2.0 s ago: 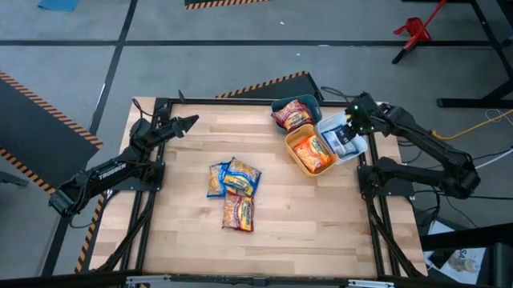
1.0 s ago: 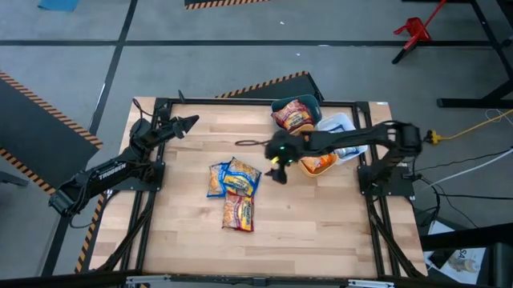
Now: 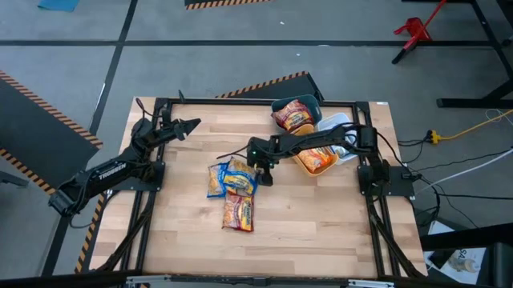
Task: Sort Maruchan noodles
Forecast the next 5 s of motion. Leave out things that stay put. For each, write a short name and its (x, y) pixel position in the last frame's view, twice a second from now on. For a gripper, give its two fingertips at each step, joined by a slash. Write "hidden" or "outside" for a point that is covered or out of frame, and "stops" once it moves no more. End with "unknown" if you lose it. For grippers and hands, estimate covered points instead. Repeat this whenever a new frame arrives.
blue Maruchan noodle packet: (240, 177) (244, 174) (250, 179) stops
robot's left gripper: (201, 120)/(201, 120) (201, 120)/(201, 120) (202, 123)/(202, 123) (203, 124)/(203, 125) (213, 135)/(213, 137) (229, 157)/(229, 157) (238, 170)/(238, 170) (244, 175)/(244, 175) (245, 178)/(245, 178) stops
robot's right gripper: (256, 181)/(256, 166) (256, 173)/(256, 171) (265, 172)/(265, 172) (275, 168)/(275, 168) (281, 164)/(283, 159) (288, 149)/(292, 143) (272, 169)/(276, 165) (274, 169)/(278, 166) (274, 172)/(278, 168) (273, 178)/(280, 172) (272, 180)/(279, 174)

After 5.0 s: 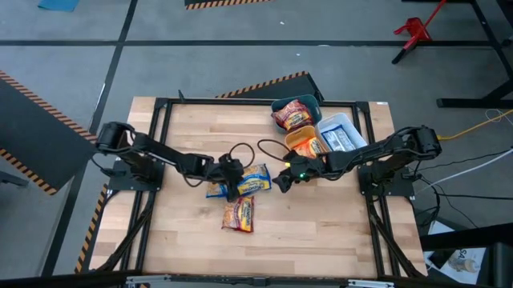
robot's left gripper: (244, 180)/(244, 180) (239, 176)/(239, 176) (238, 179)/(238, 179) (239, 181)/(239, 181) (237, 182)/(237, 182) (238, 184)/(238, 184) (238, 183)/(238, 183) (238, 182)/(238, 182) (238, 181)/(238, 181) (239, 180)/(239, 180) (234, 169)/(234, 169)
robot's right gripper: (272, 180)/(279, 174) (270, 181)/(276, 173) (269, 178)/(276, 169) (269, 178)/(276, 169) (270, 184)/(275, 174) (268, 180)/(272, 168) (267, 176)/(265, 163) (264, 180)/(262, 169) (264, 183)/(263, 174) (263, 179)/(263, 178) (263, 174)/(263, 174)

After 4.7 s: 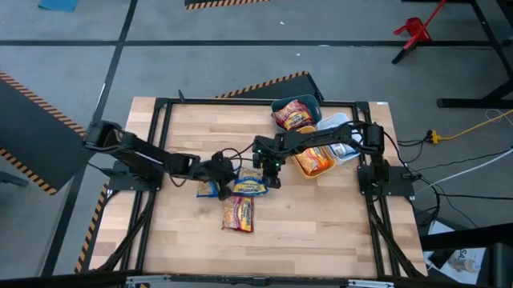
blue Maruchan noodle packet: (250, 182) (254, 164) (276, 138) (313, 129) (335, 133) (340, 136) (341, 137) stops
robot's left gripper: (239, 177)/(239, 177) (232, 161)/(232, 161) (229, 153)/(229, 153) (229, 149)/(229, 149) (228, 145)/(228, 145) (228, 144)/(228, 144) (228, 144)/(228, 144) (227, 157)/(227, 157) (210, 185)/(210, 185) (204, 191)/(204, 191) (208, 187)/(208, 187)
robot's right gripper: (263, 179)/(263, 179) (263, 168)/(263, 168) (283, 140)/(283, 140) (326, 129)/(326, 129) (348, 134)/(348, 134) (351, 134)/(351, 134) (349, 134)/(355, 130) (322, 135)/(327, 131) (285, 153)/(289, 147) (257, 161)/(258, 155) (243, 158)/(244, 151)

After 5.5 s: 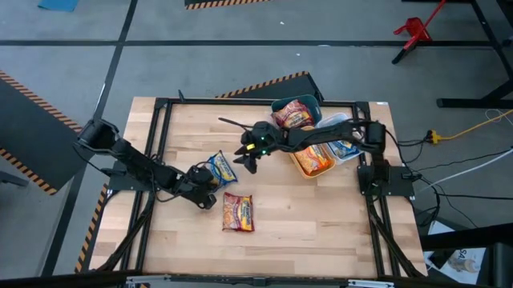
blue Maruchan noodle packet: (218, 172) (218, 172) (219, 173) (219, 173) (219, 171) (220, 170) (222, 165) (238, 138) (282, 124) (315, 127) (343, 133)
robot's left gripper: (214, 187)/(214, 187) (215, 188)/(215, 188) (215, 187)/(215, 187) (215, 186)/(215, 186) (216, 184)/(216, 184) (219, 186)/(219, 186) (220, 189)/(220, 189) (216, 171)/(216, 171) (214, 168)/(214, 168) (214, 165)/(214, 165) (215, 163)/(215, 163)
robot's right gripper: (234, 160)/(235, 154) (220, 163)/(224, 152) (216, 165)/(221, 155) (220, 155)/(226, 147) (219, 174)/(224, 164) (220, 172)/(222, 169) (222, 169)/(224, 167) (233, 139)/(234, 137) (282, 124)/(283, 122) (326, 128)/(328, 127) (346, 129)/(350, 128)

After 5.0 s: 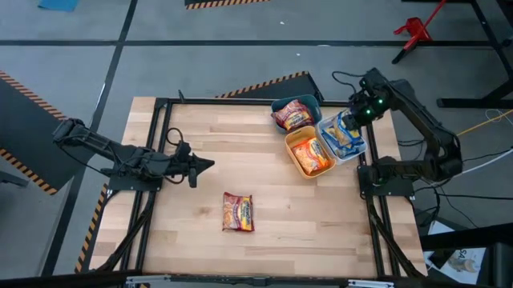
robot's right gripper: (346, 129)/(350, 128) (344, 131)/(348, 130) (346, 132)/(354, 128) (349, 129)/(357, 125) (343, 132)/(351, 128) (349, 131)/(357, 126) (344, 134)/(358, 127) (344, 126)/(358, 122) (341, 133)/(353, 126) (339, 135)/(345, 131) (335, 131)/(336, 131)

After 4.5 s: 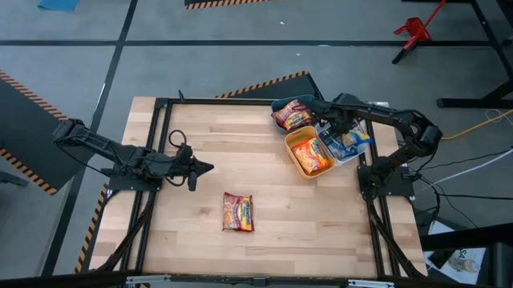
robot's left gripper: (214, 167)/(214, 167) (214, 167)/(214, 167) (214, 167)/(214, 167) (214, 165)/(214, 165) (213, 164)/(213, 164) (214, 165)/(214, 165) (215, 185)/(215, 185) (216, 203)/(216, 206) (224, 207)/(224, 211) (222, 217)/(223, 221) (225, 226)/(225, 230)
robot's right gripper: (339, 135)/(345, 131) (335, 131)/(336, 131) (331, 135)/(332, 135) (328, 125)/(331, 123) (330, 140)/(333, 138) (327, 127)/(330, 126) (298, 164)/(299, 161) (287, 187)/(289, 178) (267, 200)/(270, 186) (251, 201)/(258, 191) (250, 198)/(258, 189)

